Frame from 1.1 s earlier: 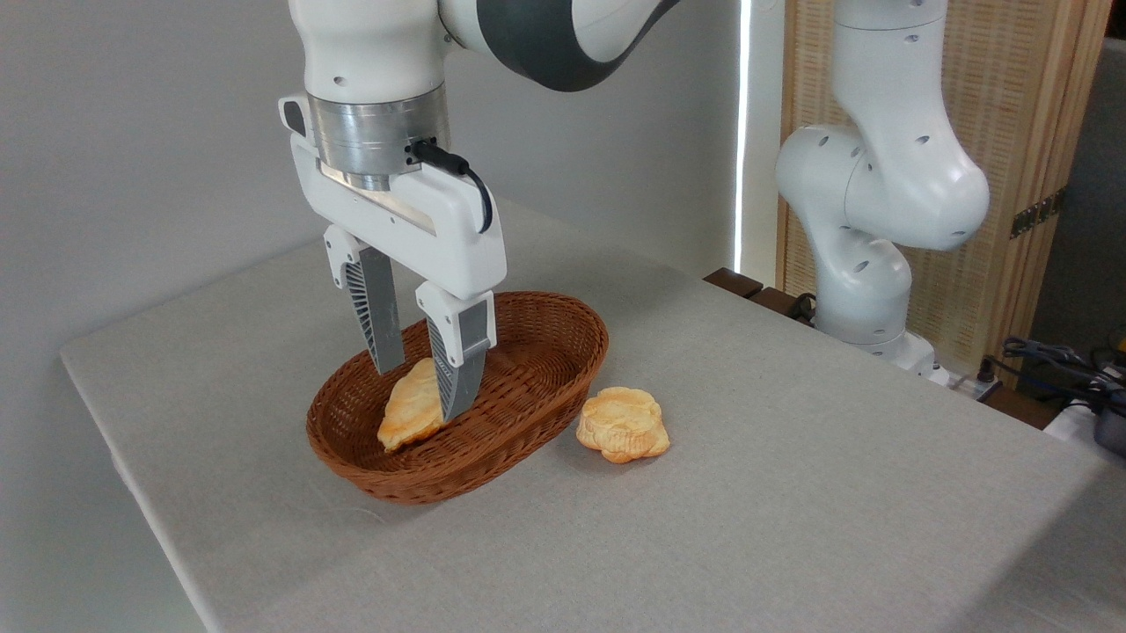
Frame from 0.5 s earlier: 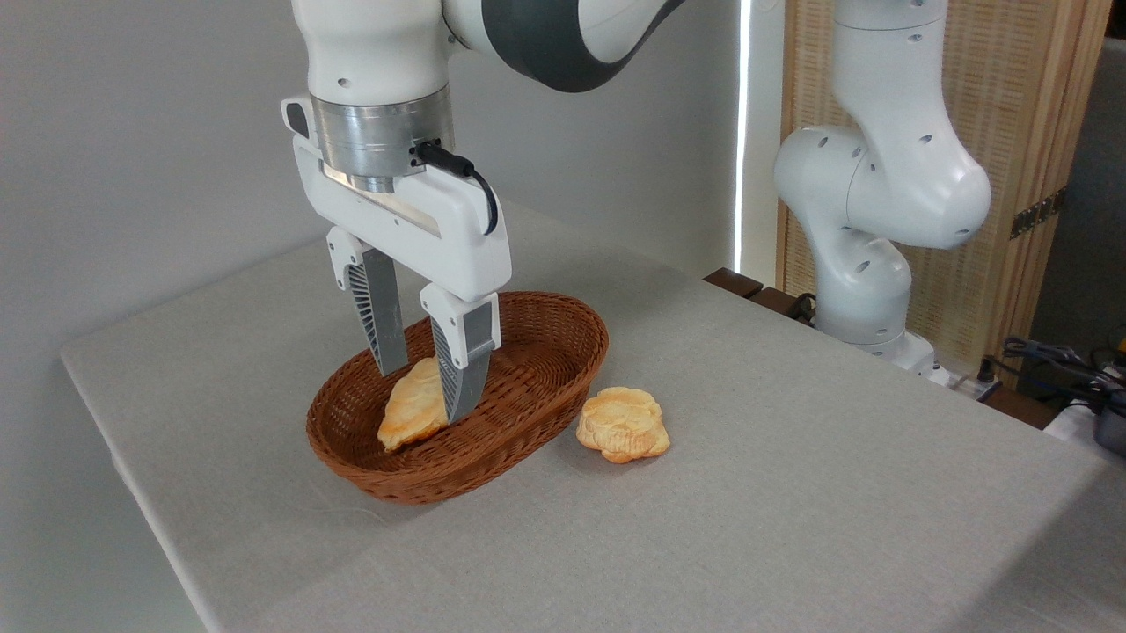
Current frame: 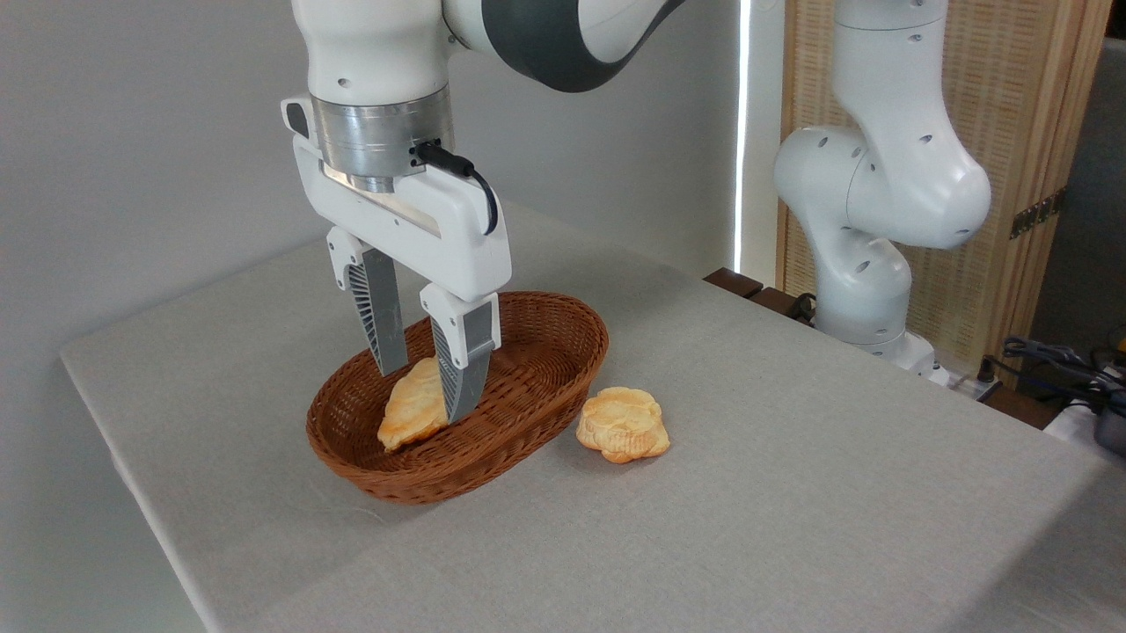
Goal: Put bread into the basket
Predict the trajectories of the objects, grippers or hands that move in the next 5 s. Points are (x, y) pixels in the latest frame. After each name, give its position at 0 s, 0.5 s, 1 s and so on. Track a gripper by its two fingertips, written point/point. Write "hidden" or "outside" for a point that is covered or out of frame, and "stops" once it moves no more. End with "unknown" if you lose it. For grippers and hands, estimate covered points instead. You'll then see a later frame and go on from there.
robot gripper: (457, 422)/(392, 373) (457, 422)/(392, 373) (457, 422)/(392, 373) (460, 421)/(395, 373) (461, 420)/(398, 372) (464, 419)/(408, 369) (468, 417)/(424, 366) (512, 410)/(493, 350) (566, 413)/(570, 348) (611, 436)/(622, 369) (620, 445)/(636, 378)

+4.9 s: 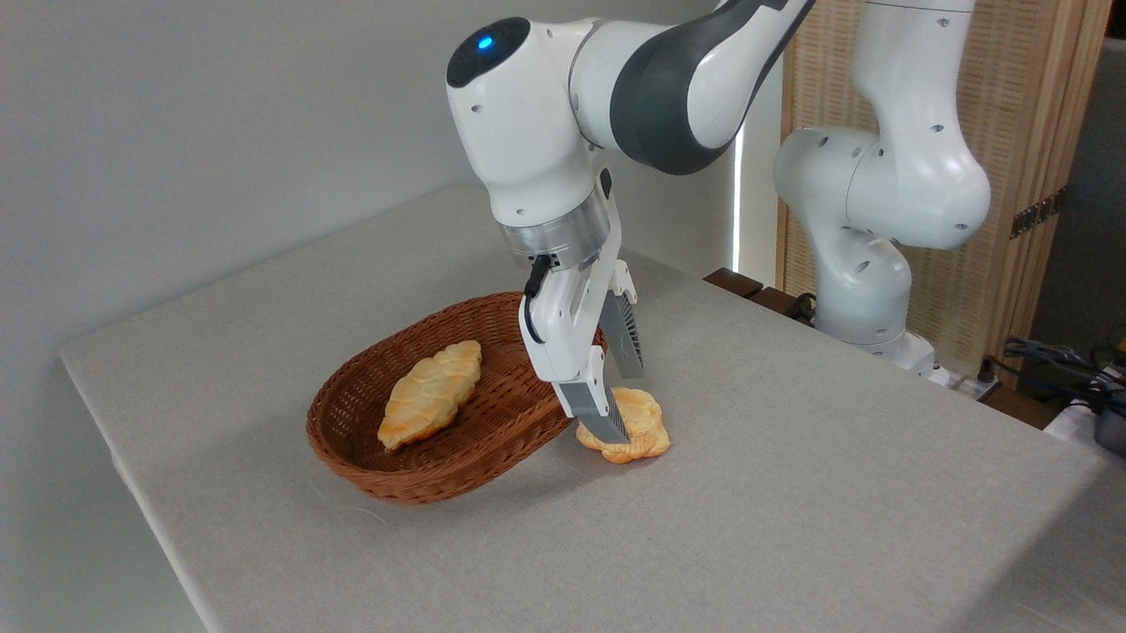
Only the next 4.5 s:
round golden bread roll: (623, 424) (623, 424) (623, 424) (626, 415) (630, 406) (538, 352) (456, 355) (445, 361) stops
robot gripper: (621, 443)/(635, 376) (617, 452)/(637, 385) (609, 464)/(632, 396) (613, 447)/(632, 387) (617, 431)/(632, 378) (526, 375)/(537, 329) (454, 378)/(452, 334) (443, 384)/(442, 338) (436, 389)/(430, 333) (432, 392)/(400, 338)

